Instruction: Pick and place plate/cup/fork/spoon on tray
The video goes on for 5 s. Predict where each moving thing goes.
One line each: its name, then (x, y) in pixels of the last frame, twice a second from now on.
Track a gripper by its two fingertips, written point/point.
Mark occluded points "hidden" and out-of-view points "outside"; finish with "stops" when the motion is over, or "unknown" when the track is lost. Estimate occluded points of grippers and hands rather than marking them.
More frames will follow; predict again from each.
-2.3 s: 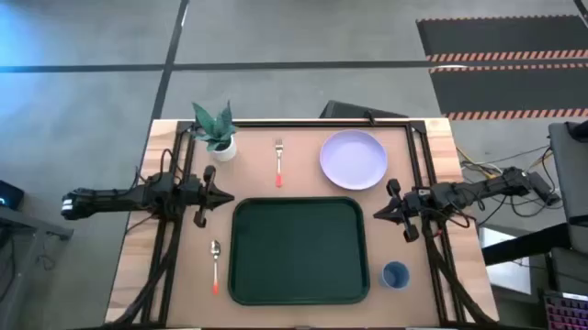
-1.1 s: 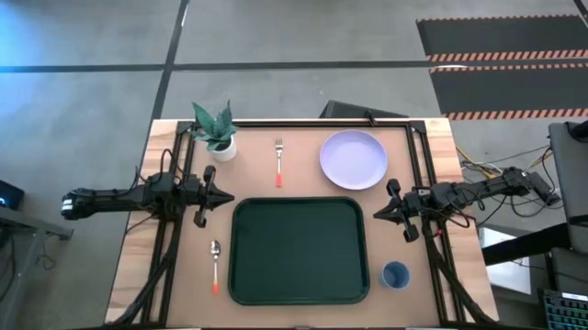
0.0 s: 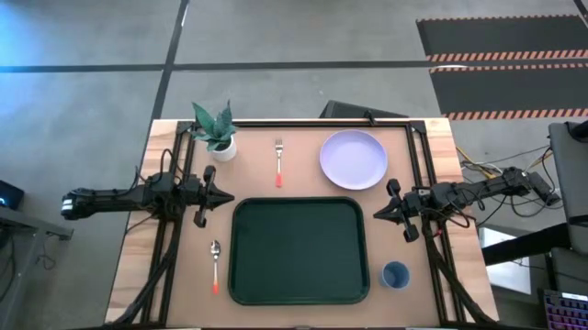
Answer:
robot's left gripper: (234, 199)/(234, 199) (234, 199)/(234, 199) (233, 196)/(233, 196) (186, 171)/(186, 171) (187, 171)/(187, 171) (197, 167)/(196, 171) (237, 177)/(236, 184) (248, 186)/(249, 189) (249, 209)/(251, 212) (210, 235)/(216, 238) (215, 273)/(222, 274)
robot's right gripper: (373, 216)/(373, 216) (374, 216)/(373, 216) (377, 200)/(377, 200) (391, 180)/(391, 180) (391, 180)/(391, 180) (391, 180)/(391, 180) (390, 178)/(390, 178) (390, 178)/(390, 178) (390, 179)/(390, 179) (394, 176)/(394, 176) (411, 173)/(411, 173)

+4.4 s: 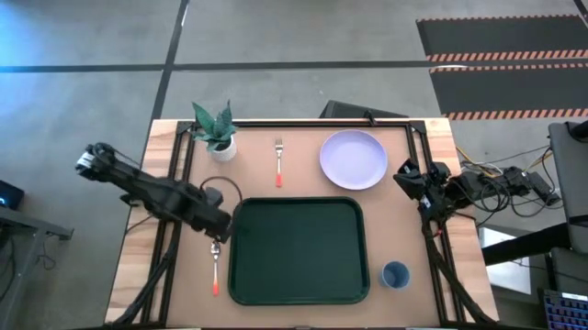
spoon with orange handle: (215, 267) (215, 267) (215, 267) (215, 267) (215, 267) hidden hidden hidden (250, 253) stops
robot's left gripper: (213, 227)/(218, 231) (209, 268)/(216, 269) (216, 274)/(223, 274) (211, 271)/(218, 270) (215, 270)/(221, 269) (216, 268)/(217, 268) (225, 258)/(225, 258) (255, 241)/(255, 241) (252, 254)/(252, 254) stops
robot's right gripper: (394, 176)/(394, 176) (403, 174)/(403, 174) (426, 174)/(426, 174) (427, 174)/(427, 174) (428, 172)/(428, 172) (430, 171)/(430, 171) (430, 171)/(430, 171) (429, 172)/(429, 172) (429, 177)/(428, 177) stops

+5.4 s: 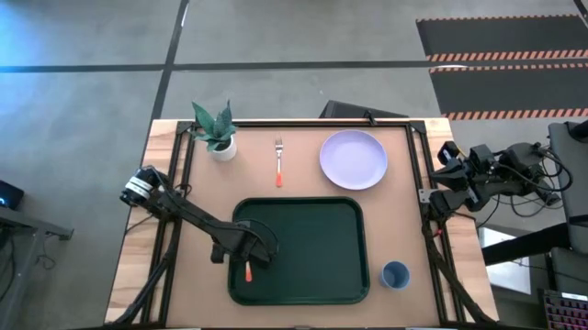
fork with orange handle: (278, 162) (278, 162) (278, 162) (278, 162) (278, 162) (278, 162) (278, 162) (278, 162) (278, 162) (278, 162) (276, 183)
robot's left gripper: (247, 257)/(251, 257) (274, 220)/(277, 220) (293, 170)/(296, 171) (286, 162)/(289, 163) (285, 158)/(288, 159) (283, 160)/(286, 161) (277, 169)/(286, 172) (277, 158)/(287, 160) (274, 159)/(284, 161) (279, 162)/(281, 162) (284, 161)/(284, 161)
robot's right gripper: (428, 177)/(428, 177) (428, 177)/(428, 177) (428, 177)/(428, 177) (430, 182)/(430, 181) (432, 182)/(432, 182) (433, 181)/(433, 181) (433, 181)/(433, 181) (433, 181)/(433, 181) (433, 181)/(433, 180) (442, 176)/(442, 176) (440, 177)/(440, 177)

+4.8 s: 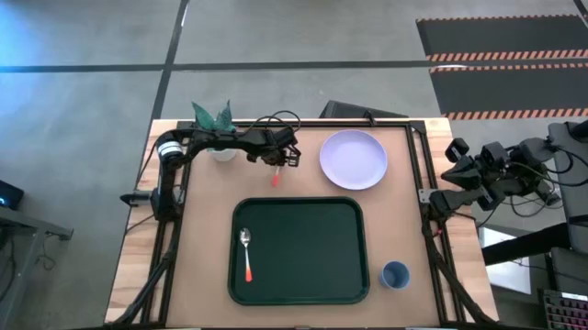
fork with orange handle: (278, 162) (272, 214) (266, 266) (263, 260) stops
robot's left gripper: (282, 162)/(282, 162) (282, 178)/(282, 178) (269, 259)/(269, 259) (264, 259)/(264, 259) (261, 257)/(261, 257) (260, 257)/(260, 257) (257, 254)/(261, 254) (260, 244)/(268, 243) (278, 199)/(286, 201) (263, 175)/(271, 182) (257, 174)/(264, 182)
robot's right gripper: (440, 177)/(440, 177) (440, 178)/(440, 178) (440, 178)/(440, 178) (440, 178)/(440, 178) (440, 178)/(440, 178) (441, 177)/(441, 177) (441, 177)/(441, 177) (439, 178)/(439, 178) (402, 193)/(402, 192) (383, 203)/(384, 196) (362, 195)/(362, 187)

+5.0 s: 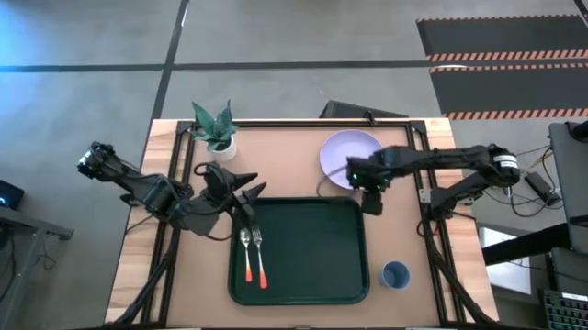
lavender plate: (353, 159) (353, 159) (355, 162) (356, 164) (347, 172) (325, 191) (303, 211) (305, 229) (293, 240) (298, 253) (299, 256)
robot's right gripper: (362, 195)/(362, 187) (343, 189)/(344, 182) (336, 194)/(337, 188) (335, 188)/(335, 181) (334, 185)/(334, 184) (335, 174)/(335, 174) (329, 234)/(329, 234) (304, 262)/(304, 262) (291, 283)/(291, 282) (298, 298)/(298, 298) (299, 299)/(299, 299)

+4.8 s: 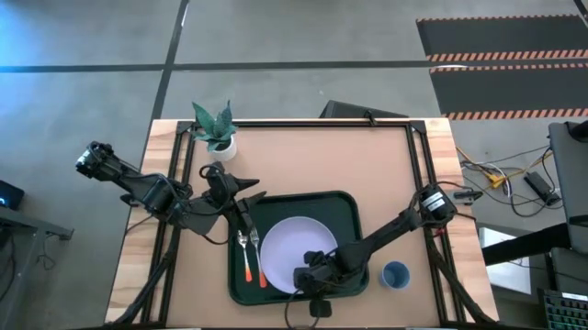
blue cup: (394, 275) (394, 275) (394, 275) (394, 275) (394, 275) (394, 275) (394, 275) (395, 268) (397, 244) (369, 211) (349, 208)
robot's right gripper: (299, 299)/(299, 299) (300, 302)/(300, 297) (309, 290)/(308, 283) (365, 248)/(368, 242) (391, 255)/(396, 248) (401, 274)/(406, 266) (395, 274)/(400, 267) (393, 273)/(393, 273) (405, 237)/(405, 237) (385, 197)/(385, 197) (354, 196)/(354, 196)

